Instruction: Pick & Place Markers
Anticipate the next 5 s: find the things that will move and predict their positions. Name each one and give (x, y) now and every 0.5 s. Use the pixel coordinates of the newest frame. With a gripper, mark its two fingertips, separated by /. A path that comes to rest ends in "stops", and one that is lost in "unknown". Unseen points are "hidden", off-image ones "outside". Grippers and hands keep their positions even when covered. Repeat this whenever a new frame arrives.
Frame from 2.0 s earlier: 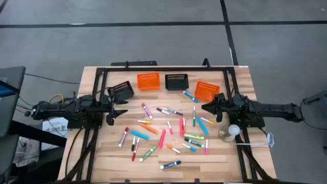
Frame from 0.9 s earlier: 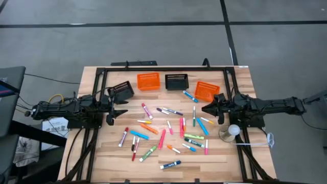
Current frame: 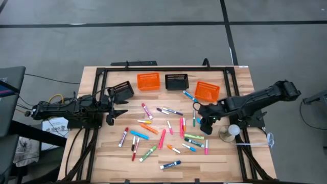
blue highlighter: (202, 126) (202, 126) (202, 126) (202, 126) (202, 126) (202, 126) (203, 127) (203, 126) (203, 118) (198, 113) (192, 107)
robot's right gripper: (201, 123)/(202, 123) (202, 127)/(204, 125) (201, 128)/(205, 124) (200, 127)/(205, 123) (199, 129)/(204, 125) (200, 127)/(203, 125) (201, 128)/(202, 127) (203, 127)/(204, 125) (196, 118)/(197, 116) (190, 115)/(189, 113) (190, 115)/(188, 113)

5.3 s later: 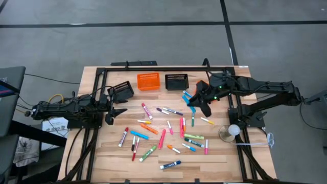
blue highlighter: (189, 104) (199, 86) (206, 86) (207, 86) (208, 89) (208, 89) (207, 90) (206, 92) (206, 92) (205, 93) hidden
robot's right gripper: (188, 104)/(188, 102) (199, 85)/(199, 84) (205, 87)/(206, 86) (206, 88)/(207, 86) (207, 91)/(208, 89) (205, 90)/(206, 88) (205, 91)/(206, 89) (204, 93)/(207, 88) (203, 93)/(205, 89) (199, 106)/(200, 102) (191, 116)/(192, 112)

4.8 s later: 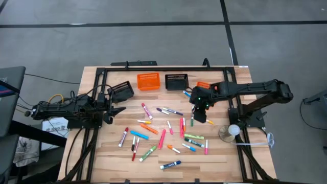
robot's right gripper: (194, 114)/(194, 109) (187, 120)/(188, 115) (195, 123)/(195, 118) (196, 134)/(196, 129) (194, 138)/(194, 133) (183, 129)/(183, 123) (192, 133)/(192, 128) (194, 139)/(193, 134) stops

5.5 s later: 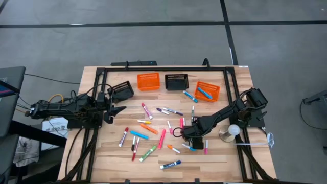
light green highlighter: hidden hidden hidden (193, 134) (189, 131) (188, 124) (194, 114) hidden hidden hidden hidden
robot's right gripper: (195, 137)/(195, 132) (196, 136)/(196, 133) (195, 136)/(196, 134) (196, 132)/(196, 130) (189, 133)/(188, 131) (187, 127)/(186, 126) (192, 111)/(192, 109) (200, 95)/(201, 93) (204, 88)/(205, 87) (206, 85)/(207, 83) (210, 87)/(211, 86)

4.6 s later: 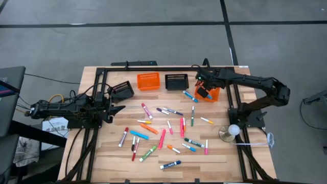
robot's right gripper: (207, 84)/(208, 83) (209, 88)/(210, 87) (207, 90)/(209, 89) (207, 91)/(209, 89) (206, 93)/(209, 90) (207, 91)/(210, 88) (202, 91)/(205, 87) (197, 105)/(199, 100) (189, 119)/(191, 114) (185, 122)/(187, 116) (183, 127)/(184, 123)

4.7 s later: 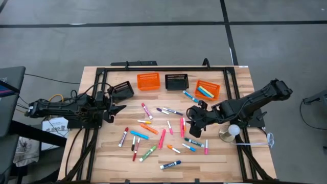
robot's right gripper: (187, 121)/(189, 116) (183, 127)/(184, 123) (181, 130)/(184, 127) (177, 128)/(180, 126) (179, 129)/(182, 128) (179, 129)/(182, 127) stops

